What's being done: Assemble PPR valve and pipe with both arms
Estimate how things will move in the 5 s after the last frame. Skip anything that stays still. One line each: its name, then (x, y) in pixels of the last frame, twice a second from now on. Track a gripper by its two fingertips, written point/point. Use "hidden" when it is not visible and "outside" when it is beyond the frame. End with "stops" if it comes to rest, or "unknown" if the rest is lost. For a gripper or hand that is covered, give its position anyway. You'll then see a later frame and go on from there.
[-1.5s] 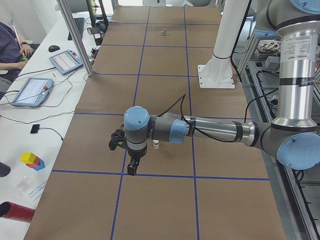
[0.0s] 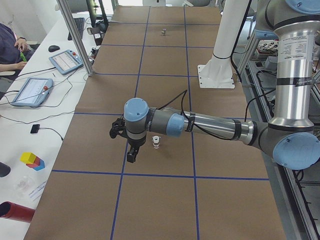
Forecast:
white PPR valve: (156, 142) (156, 142) (156, 142) (156, 142) (156, 142) (156, 142) (156, 139) (155, 129) (153, 106) (151, 83) (150, 68)
robot's left gripper: (133, 161)/(141, 145) (142, 138)/(146, 124) (149, 141)/(152, 128) (150, 147)/(154, 135) (151, 148)/(155, 135) (154, 147)/(157, 136) (155, 144)/(157, 138) (155, 132)/(157, 126) (151, 95)/(153, 90) (152, 72)/(153, 68) (148, 66)/(148, 62)

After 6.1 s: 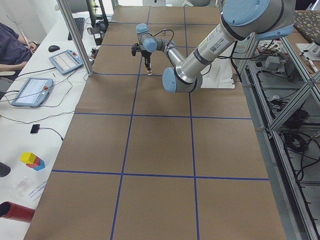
robot's left gripper: (149, 70)/(149, 66) (149, 70)/(150, 67) (149, 70)/(150, 67) (149, 71)/(150, 63) (148, 69)/(149, 61) (149, 74)/(150, 66) (149, 76)/(150, 68) stops
robot's right gripper: (155, 4)/(154, 0) (155, 4)/(154, 0) (155, 4)/(154, 0) (155, 4)/(154, 0) (155, 6)/(154, 3) (155, 17)/(154, 14) (159, 26)/(158, 21) (163, 32)/(162, 28) (164, 34)/(163, 30) stops

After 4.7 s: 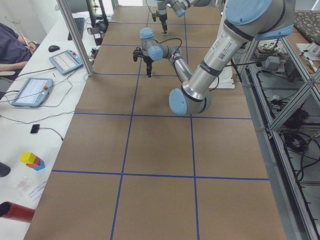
small metal pipe fitting: (163, 32) (163, 32) (163, 32) (157, 29) (151, 27) (150, 32) (149, 38) hidden hidden hidden hidden
robot's left gripper: (150, 77)/(151, 69) (150, 77)/(151, 69) (150, 77)/(151, 69) (150, 77)/(151, 69) (148, 83)/(150, 74) (150, 93)/(152, 83) (151, 97)/(155, 87) (152, 98)/(155, 88) (151, 101)/(155, 91) (151, 103)/(156, 93) (152, 103)/(156, 93)
robot's right gripper: (166, 34)/(164, 30) (165, 34)/(164, 32) (165, 34)/(164, 32) (163, 31)/(162, 29) (154, 28)/(153, 27) (147, 30)/(147, 29) (149, 38)/(149, 36) (151, 46)/(151, 44) (148, 57)/(148, 55) (148, 60)/(149, 58) (149, 61)/(149, 59)

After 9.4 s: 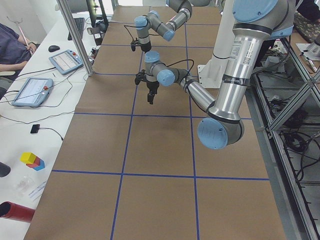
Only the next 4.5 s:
robot's left gripper: (151, 104)/(155, 94) (151, 104)/(155, 94) (151, 104)/(155, 94) (147, 108)/(153, 98) (140, 140)/(148, 127) (138, 157)/(144, 142) (138, 162)/(144, 145) (142, 172)/(147, 155) stops
robot's right gripper: (149, 65)/(149, 63) (149, 65)/(149, 62) (148, 65)/(148, 58) (145, 39)/(146, 33) (150, 12)/(148, 7) (155, 6)/(155, 2) (158, 7)/(157, 4) (157, 7)/(156, 3) (155, 5)/(155, 1) (155, 5)/(155, 1)

